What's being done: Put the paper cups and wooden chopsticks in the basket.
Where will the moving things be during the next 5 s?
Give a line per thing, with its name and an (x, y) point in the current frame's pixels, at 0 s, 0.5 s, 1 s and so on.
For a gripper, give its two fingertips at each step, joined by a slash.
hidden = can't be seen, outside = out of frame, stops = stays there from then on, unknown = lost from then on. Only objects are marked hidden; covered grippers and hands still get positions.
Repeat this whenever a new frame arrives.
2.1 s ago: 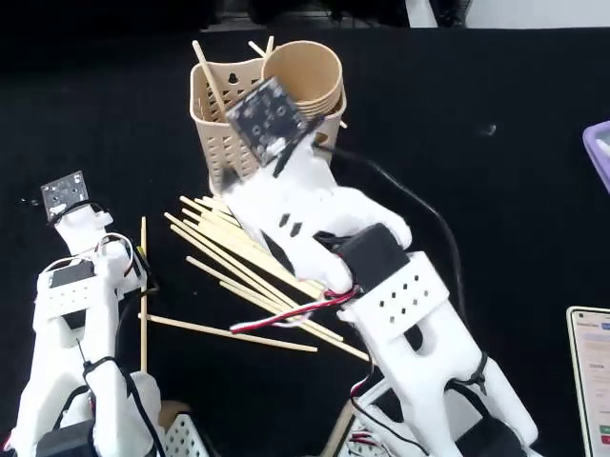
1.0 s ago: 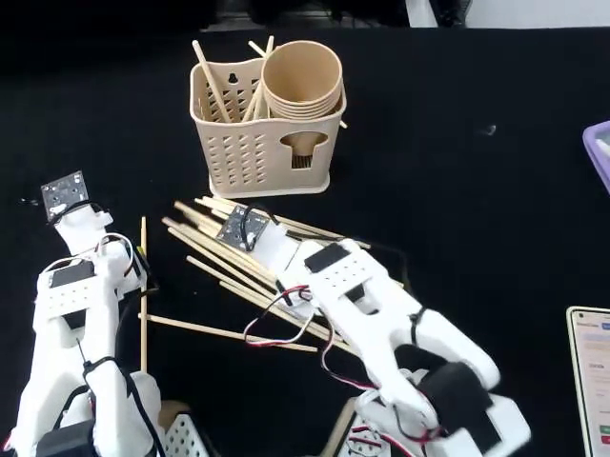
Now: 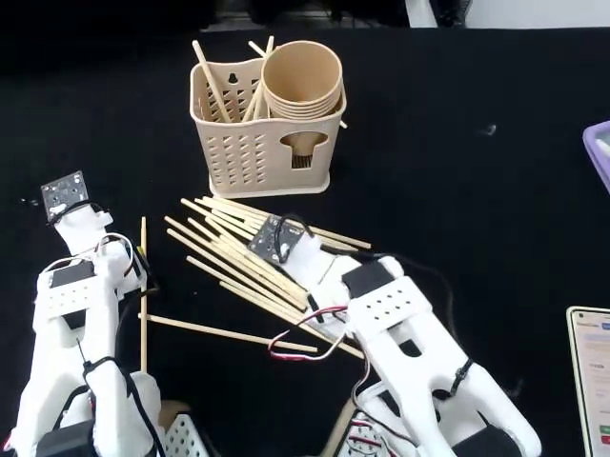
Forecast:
wooden chopstick: (228, 332) (228, 331) (228, 330) (243, 308) (257, 317) (259, 319) (254, 306) (254, 303) (256, 308) stops
wooden chopstick: (295, 322) (297, 323) (299, 324) (300, 325) (300, 325) (300, 325) (291, 316) (284, 316) (284, 324) (280, 320) (270, 311)
wooden chopstick: (265, 298) (265, 298) (265, 298) (265, 298) (265, 298) (265, 298) (249, 285) (235, 281) (234, 285) stops
wooden chopstick: (241, 276) (241, 276) (241, 276) (241, 276) (241, 276) (241, 276) (237, 273) (233, 275) (234, 281) (235, 281) (218, 257)
wooden chopstick: (236, 264) (236, 264) (236, 264) (236, 264) (236, 264) (236, 264) (236, 266) (252, 284) (269, 302) (275, 308) (275, 308)
right gripper: (301, 282)/(313, 268) (282, 304)/(292, 291) (262, 326)/(271, 314) (259, 318)/(265, 309) (267, 313)/(278, 298) (257, 317)/(270, 297) (252, 308)/(262, 290) (248, 293)/(255, 282) (253, 294)/(259, 284) (252, 292)/(257, 284) (233, 268)/(238, 260)

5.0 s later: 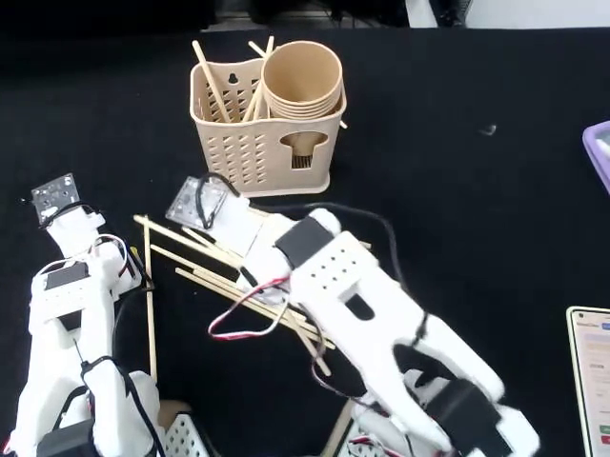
wooden chopstick: (150, 299) (150, 299) (154, 299) (157, 299) (157, 299) (157, 299) (157, 299) (158, 303) (154, 300) (145, 290) (136, 274)
wooden chopstick: (270, 311) (264, 308) (250, 320) (239, 328) stops
wooden chopstick: (218, 257) (166, 166) (192, 92) (207, 19) (207, 37) (209, 55) (222, 107) stops
left gripper: (119, 257)/(132, 249) (119, 257)/(132, 249) (129, 258)/(143, 252) (137, 258)/(151, 253) (137, 258)/(152, 253) (137, 258)/(152, 253) (137, 258)/(152, 253) (124, 253)/(154, 245) (124, 266)/(143, 263) (118, 264)/(129, 264) (103, 236)/(115, 233)
right gripper: (233, 268)/(238, 260) (196, 196)/(204, 189) (192, 86)/(205, 80) (186, 2)/(202, 0) (195, 28)/(208, 24) (205, 68)/(223, 61) (223, 67)/(252, 50) (284, 224)/(307, 210) (298, 243)/(317, 231) (306, 255)/(323, 244) (306, 255)/(323, 244)

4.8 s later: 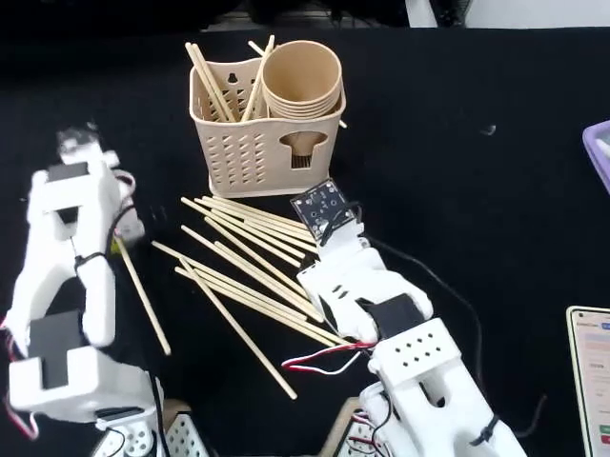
wooden chopstick: (134, 277) (137, 268) (153, 261) (150, 257) (123, 217) (84, 113) (110, 53) (189, 47) (207, 60) (215, 105) (216, 114)
left gripper: (109, 249)/(118, 248) (95, 217)/(111, 211) (127, 256)/(140, 254) (143, 256)/(153, 254) (118, 217)/(127, 214) (82, 118)/(93, 115) (109, 57)/(123, 53) (183, 41)/(197, 39) (182, 56)/(207, 53) (135, 128)/(164, 124) (125, 211)/(150, 206)
right gripper: (306, 255)/(323, 244) (306, 255)/(323, 244) (306, 255)/(323, 244) (306, 255)/(323, 244) (306, 255)/(323, 244) (306, 255)/(323, 244) (306, 257)/(323, 245) (305, 260)/(322, 249) (302, 264)/(319, 252) (288, 277)/(304, 263) (269, 306)/(284, 289)

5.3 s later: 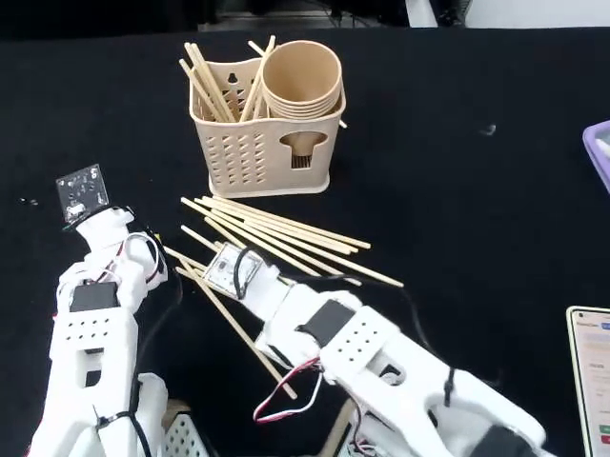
wooden chopstick: (255, 308) (255, 308) (255, 308) (256, 307) (256, 307) (255, 306) (254, 305) (253, 307) (256, 314) (256, 317) (244, 319)
wooden chopstick: (238, 328) (238, 328) (238, 328) (250, 310) (250, 323) (241, 321) (231, 312) (225, 307) (225, 307) (225, 307) (222, 312)
wooden chopstick: (234, 286) (234, 286) (234, 286) (234, 286) (234, 284) (240, 289) (248, 295) (255, 302) (261, 308) stops
left gripper: (133, 245)/(157, 237) (116, 248)/(132, 239) stops
right gripper: (258, 322)/(272, 304) (246, 337)/(258, 318) (240, 342)/(251, 323) (251, 318)/(260, 305) (254, 317)/(264, 301) (252, 314)/(262, 299) (250, 310)/(259, 297) (250, 308)/(258, 295) (252, 308)/(262, 293) (245, 326)/(257, 306) (243, 329)/(252, 315)

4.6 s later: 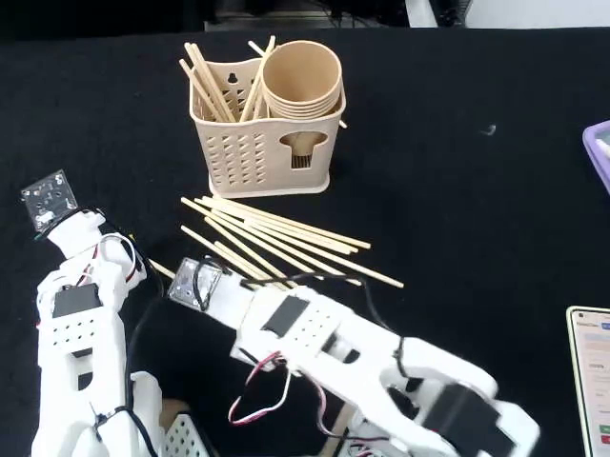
wooden chopstick: (256, 317) (241, 319) (237, 321) (238, 322) (234, 314) (235, 308) (236, 283) (238, 310) (235, 307) (238, 199) (234, 92)
wooden chopstick: (225, 307) (222, 313) (219, 320) (217, 323) (207, 316) (212, 298) (216, 300) (213, 297) (214, 300) (227, 193) (230, 88)
left gripper: (115, 248)/(132, 239) (115, 248)/(132, 239) (115, 248)/(132, 239) (114, 248)/(130, 239) (84, 259)/(98, 248) (77, 262)/(91, 250) stops
right gripper: (242, 331)/(254, 310) (244, 329)/(251, 316) (241, 324)/(249, 310) (229, 319)/(240, 301) (221, 323)/(232, 303) (224, 308)/(230, 299) (226, 280)/(233, 271) (218, 307)/(230, 290) (217, 306)/(225, 294) (230, 207)/(240, 198) (223, 89)/(236, 83)

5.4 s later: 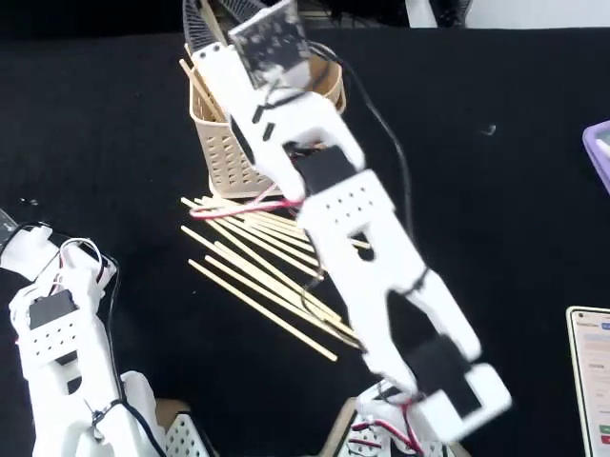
wooden chopstick: (221, 40) (222, 21) (218, 116) stops
wooden chopstick: (218, 39) (220, 21) (215, 121) stops
wooden chopstick: (253, 274) (253, 274) (253, 274) (253, 274) (248, 266) (244, 258) (240, 249) (221, 174) (201, 98) (181, 38) (199, 49)
wooden chopstick: (287, 290) (287, 290) (287, 290) (287, 290) (288, 289) (289, 287) (290, 286) (292, 292) (295, 299) (296, 305) (296, 305)
wooden chopstick: (274, 268) (274, 268) (274, 268) (274, 268) (267, 263) (260, 258) (254, 252) (232, 177) (210, 102) (188, 42) (205, 52)
right gripper: (191, 0)/(206, 0) (209, 0)/(223, 0) (215, 11)/(245, 0) (234, 214)/(255, 198) (238, 229)/(255, 215) (243, 243)/(255, 232) (248, 257)/(254, 248) (219, 174)/(230, 164) (191, 90)/(205, 79) (164, 29)/(182, 17) (193, 56)/(210, 47)

